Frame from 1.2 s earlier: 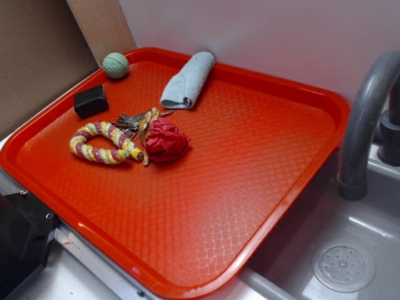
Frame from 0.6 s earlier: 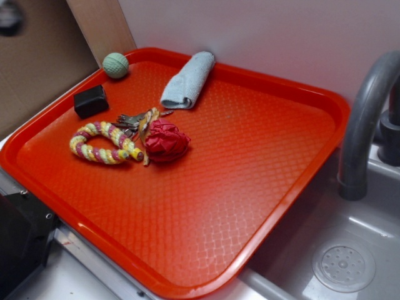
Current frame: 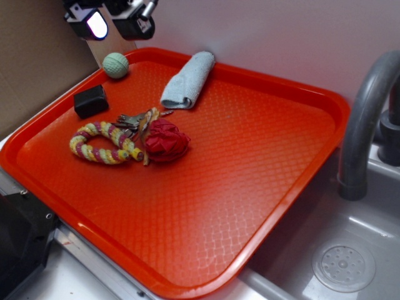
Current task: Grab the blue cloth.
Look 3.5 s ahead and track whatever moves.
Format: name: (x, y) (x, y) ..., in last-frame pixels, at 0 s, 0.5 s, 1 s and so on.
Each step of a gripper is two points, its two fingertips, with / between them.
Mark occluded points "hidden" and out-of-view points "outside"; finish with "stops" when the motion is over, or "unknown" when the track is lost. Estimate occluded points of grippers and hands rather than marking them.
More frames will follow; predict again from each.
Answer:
light blue cloth: (189, 81) (189, 80) (189, 81) (188, 81) (188, 82) (143, 53) (97, 25) (61, 2)
robot's right gripper: (107, 33)/(143, 32) (107, 33)/(142, 31) (158, 46)/(191, 45) (173, 63)/(204, 67) (183, 78)/(203, 83) (187, 82)/(198, 84) (145, 45)/(154, 45) outside

